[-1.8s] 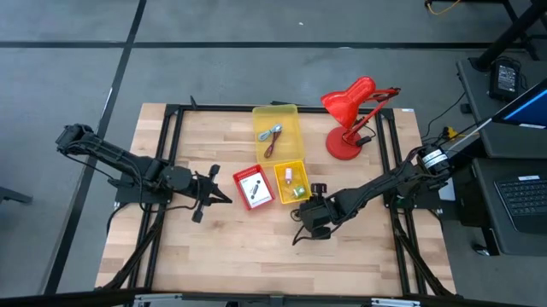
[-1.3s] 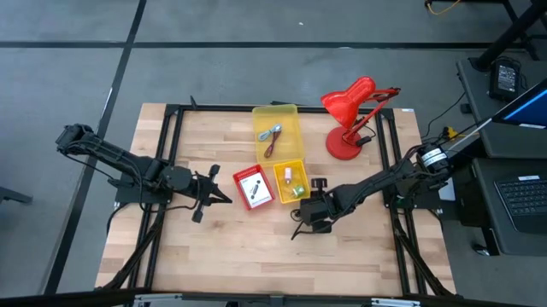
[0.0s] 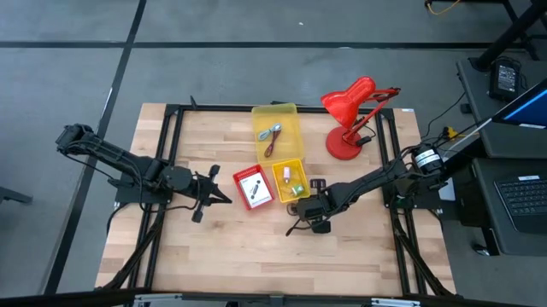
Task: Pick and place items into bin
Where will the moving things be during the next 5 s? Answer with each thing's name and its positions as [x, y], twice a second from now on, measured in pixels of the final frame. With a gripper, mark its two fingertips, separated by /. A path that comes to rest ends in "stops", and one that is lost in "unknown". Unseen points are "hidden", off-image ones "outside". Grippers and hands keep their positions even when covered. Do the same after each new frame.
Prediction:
black coiled cable: [297, 211] [301, 217] [291, 224] [293, 215] [294, 205] [291, 178] [281, 156] [279, 148] [278, 139] [279, 146] [283, 149]
robot's right gripper: [313, 208]/[313, 207] [317, 215]/[317, 215] [307, 223]/[307, 223] [298, 224]/[298, 224] [296, 208]/[296, 208] [295, 183]/[295, 183] [285, 162]/[285, 162] [281, 151]/[281, 151] [285, 146]/[285, 146] stops

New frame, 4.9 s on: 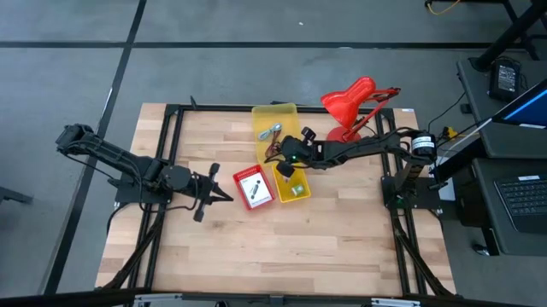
robot's left gripper: [233, 200]/[233, 201] [228, 180]/[228, 180] [216, 167]/[216, 167] [212, 164]/[212, 164] [216, 160]/[216, 161] stops
robot's right gripper: [285, 148]/[286, 146] [282, 152]/[282, 152] [295, 159]/[295, 159] [309, 165]/[309, 165] [320, 174]/[320, 174] [339, 175]/[339, 175] [345, 175]/[345, 175] [343, 178]/[343, 178] [343, 178]/[343, 178] [345, 176]/[345, 176] [345, 183]/[345, 183]

